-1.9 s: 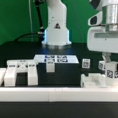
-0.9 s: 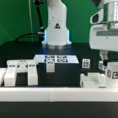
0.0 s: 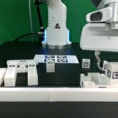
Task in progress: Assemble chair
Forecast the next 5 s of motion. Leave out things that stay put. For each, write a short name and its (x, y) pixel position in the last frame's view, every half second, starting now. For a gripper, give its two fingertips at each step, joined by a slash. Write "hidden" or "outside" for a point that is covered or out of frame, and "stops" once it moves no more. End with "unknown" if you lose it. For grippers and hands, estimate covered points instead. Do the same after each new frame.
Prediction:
gripper: (104, 67)/outside (104, 67)/outside (108, 68)/outside (108, 67)/outside (109, 67)/(117, 69) (108, 67)/(114, 69) (103, 65)/outside (99, 66)/outside (102, 66)/outside (104, 68)/outside (110, 68)/outside

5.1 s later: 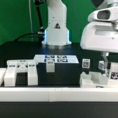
white chair leg: (113, 75) (111, 75) stops
gripper: (110, 68)/outside (106, 68)/(117, 70) (101, 64)/outside (90, 54)/(114, 57) (91, 55)/(115, 58) (65, 50)/(87, 52) (63, 52)/(84, 53) (45, 50)/(65, 52) (44, 51)/(63, 53) (43, 53)/(62, 54) (46, 55)/(65, 54)

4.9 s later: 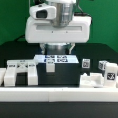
gripper: (47, 54)/(65, 54) (42, 56)/(60, 55) (41, 58)/(59, 57) (39, 59)/(57, 58) (40, 61)/(58, 60) (42, 63)/(59, 63) (44, 65)/(61, 63) (41, 66)/(58, 64) (42, 66)/(59, 65) (42, 67)/(59, 66) (41, 68)/(58, 67)

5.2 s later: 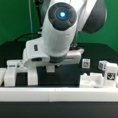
white chair leg: (50, 66) (50, 66) (52, 64) (52, 59) (53, 56) (55, 56) (55, 56) (53, 55) (64, 53) (74, 51) (82, 58)
gripper: (45, 68)/(55, 67) (46, 68)/(53, 67) (48, 63)/(56, 63) (48, 59)/(56, 59) (49, 56)/(57, 56) (50, 54)/(59, 55) (51, 50)/(60, 51) (50, 48)/(59, 49) (65, 45)/(75, 46) (70, 44)/(80, 45) (75, 51)/(85, 52)

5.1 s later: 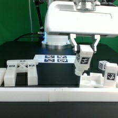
white chair leg: (84, 59) (87, 58) (84, 61) (85, 61) (84, 62) (84, 62) (84, 63) (85, 64) (87, 65) (89, 66) (89, 65)
gripper: (77, 52)/(87, 52) (82, 51)/(93, 51) (79, 54)/(89, 54) (79, 54)/(90, 54) (80, 56)/(90, 56) (78, 57)/(88, 57) (77, 58)/(88, 58) (80, 58)/(91, 58) (79, 59)/(90, 59) (85, 60)/(96, 59) (84, 59)/(95, 59)

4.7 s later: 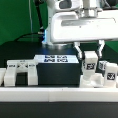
white chair leg: (89, 65) (89, 65) (86, 67) (87, 69) (88, 70) (88, 72) stops
white chair seat: (97, 82) (97, 82) (97, 82) (97, 82) (97, 82) (96, 82) (94, 82) stops
gripper: (84, 59)/(95, 58) (83, 58)/(94, 58) (81, 60)/(91, 59) (85, 63)/(95, 62) (84, 65)/(94, 65) (83, 65)/(93, 65) (82, 65)/(93, 65) (76, 66)/(98, 67) (73, 62)/(96, 62) (74, 59)/(98, 59) (77, 64)/(99, 62)

